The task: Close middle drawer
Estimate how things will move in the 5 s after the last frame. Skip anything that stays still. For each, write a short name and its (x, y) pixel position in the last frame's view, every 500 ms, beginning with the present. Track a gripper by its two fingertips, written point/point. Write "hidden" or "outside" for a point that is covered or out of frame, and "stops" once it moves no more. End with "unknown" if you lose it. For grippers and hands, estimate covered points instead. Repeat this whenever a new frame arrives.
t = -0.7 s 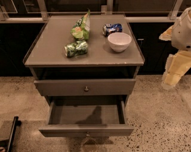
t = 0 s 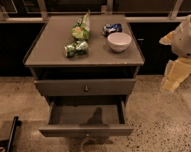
robot gripper: (160, 42)/(165, 93) (143, 68)/(144, 113) (125, 94)/(123, 133) (113, 115)/(109, 142) (110, 124)/(109, 129) (110, 126)/(109, 128) (112, 128)/(112, 130) (115, 131)/(115, 133) (114, 135)/(113, 136) (111, 137)/(110, 138) (112, 132)/(112, 134)

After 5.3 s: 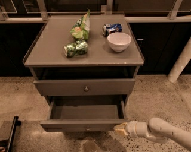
gray wooden drawer with metal knob: (87, 114) (87, 111) (87, 109) (87, 107) (87, 106) (88, 104) stops
robot gripper: (114, 128)/(114, 129) (115, 123)/(115, 125) (116, 118)/(115, 120) (115, 114)/(115, 115) (115, 109)/(115, 110) (115, 105)/(115, 107) (116, 104)/(116, 105) (120, 109)/(120, 111) (123, 114)/(122, 116) (123, 114)/(123, 116) (128, 111)/(120, 120)

